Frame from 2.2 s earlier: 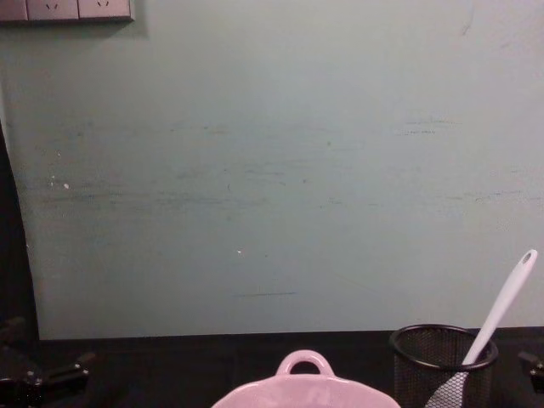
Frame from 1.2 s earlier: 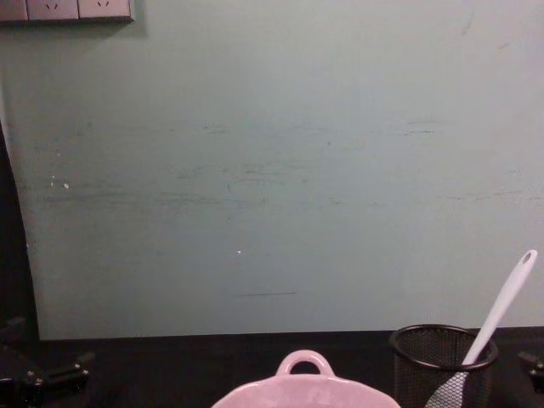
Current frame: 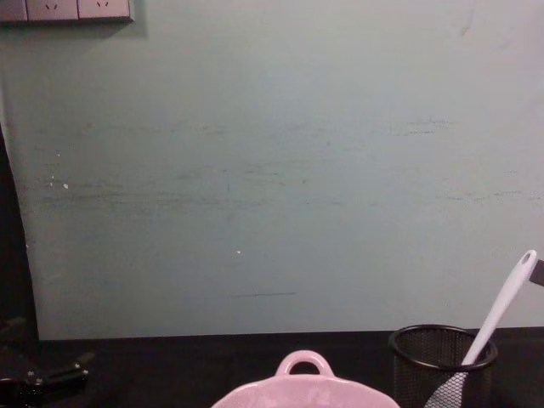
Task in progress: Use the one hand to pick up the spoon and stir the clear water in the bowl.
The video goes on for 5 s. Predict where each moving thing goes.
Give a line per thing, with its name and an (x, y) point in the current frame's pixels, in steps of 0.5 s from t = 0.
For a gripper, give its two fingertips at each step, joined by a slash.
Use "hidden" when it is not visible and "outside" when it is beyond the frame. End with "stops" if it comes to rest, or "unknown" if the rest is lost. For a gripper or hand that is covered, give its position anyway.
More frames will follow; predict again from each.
white silicone spatula spoon: (480, 342) (480, 342) (480, 342) (480, 342) (480, 334) (480, 325) (473, 313) (435, 288) (397, 262) (365, 261) (353, 326)
robot's right gripper: (538, 272)/outside (500, 261)/outside (474, 255)/(521, 295) (478, 257)/(519, 292) (491, 266)/(510, 282) (500, 272)/(507, 278) (503, 229)/(511, 231) (501, 133)/(511, 134) (425, 81)/(434, 81) (365, 173)/(374, 172) (346, 246)/(354, 242)

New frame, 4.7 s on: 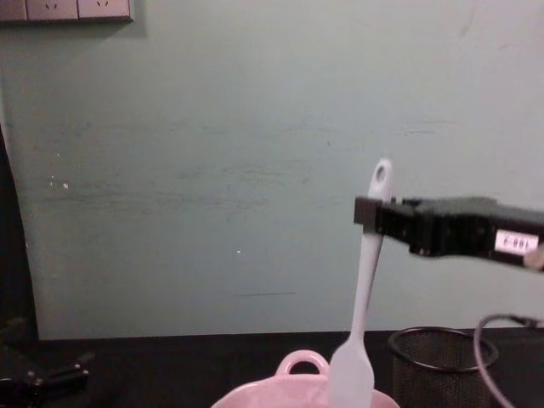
white silicone spatula spoon: (362, 299) (347, 344) (299, 365) (269, 331) (315, 326) (320, 360) (279, 348) (297, 336) (327, 349) (297, 371) (271, 345)
robot's right gripper: (361, 209)/(370, 207) (341, 258)/(349, 254) (296, 276)/(304, 271) (268, 249)/(276, 245) (309, 250)/(317, 246) (312, 274)/(319, 269) (268, 272)/(277, 268) (295, 259)/(303, 256) (326, 266)/(334, 262) (279, 292)/(287, 287) (258, 264)/(267, 260)

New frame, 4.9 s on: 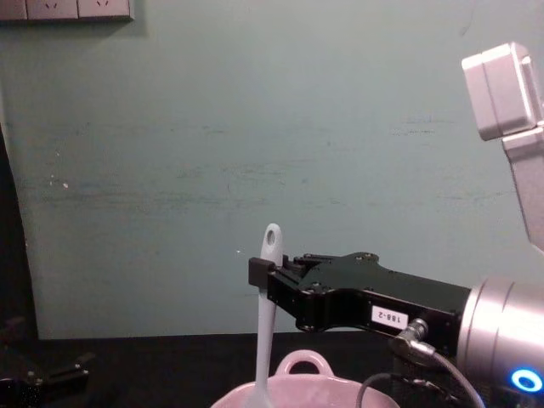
white silicone spatula spoon: (264, 349) (298, 326) (325, 355) (291, 355) (290, 336) (326, 339) (303, 359) (291, 344) (320, 338) (328, 360) (294, 365)
robot's right gripper: (256, 268)/(265, 264) (287, 255)/(296, 250) (313, 274)/(321, 269) (279, 275)/(288, 270) (276, 259)/(285, 255) (321, 255)/(330, 251) (304, 272)/(312, 268) (272, 266)/(281, 262) (314, 254)/(322, 251) (328, 274)/(337, 270) (281, 282)/(290, 278)

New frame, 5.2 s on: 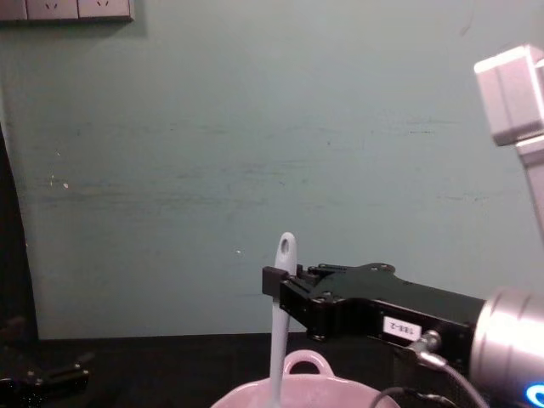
white silicone spatula spoon: (277, 362) (304, 337) (341, 339) (317, 334) (293, 329) (313, 330) (337, 333) (326, 336) (314, 338) (320, 330) (351, 306)
robot's right gripper: (270, 277)/(279, 272) (296, 256)/(305, 252) (340, 267)/(349, 262) (302, 279)/(311, 274) (266, 263)/(276, 259) (307, 248)/(316, 244) (335, 266)/(344, 261) (272, 275)/(282, 271) (268, 266)/(278, 262) (316, 259)/(325, 255) (357, 221)/(367, 220)

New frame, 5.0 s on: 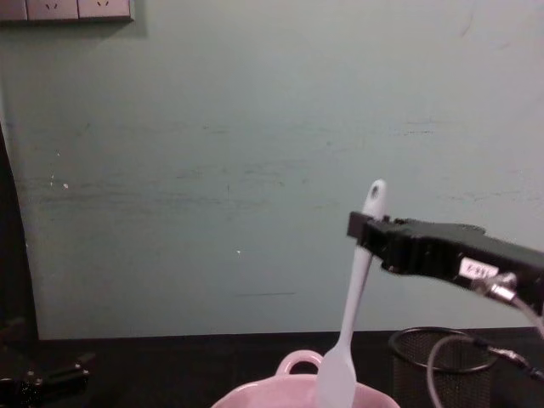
white silicone spatula spoon: (351, 306) (418, 247) (479, 229) (486, 278) (481, 316) (483, 333) (484, 343) stops
robot's right gripper: (357, 221)/(367, 220) (441, 154)/(451, 158) (514, 144)/(523, 149) (526, 200)/(535, 205) (514, 245)/(522, 251) (514, 263)/(523, 269) (513, 272)/(522, 278) (516, 279)/(525, 285) (503, 271)/(531, 289) (494, 240)/outside (529, 245)/outside

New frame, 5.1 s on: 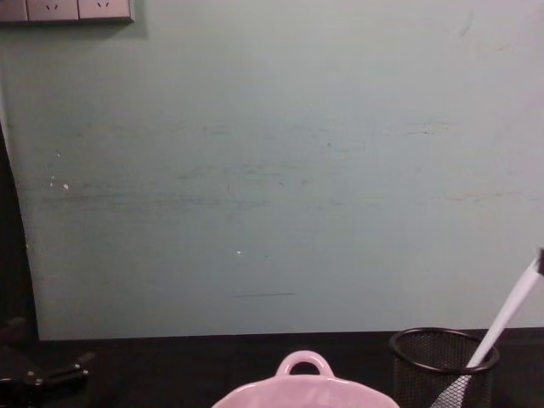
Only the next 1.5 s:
robot's right gripper: (542, 259)/outside outside outside outside

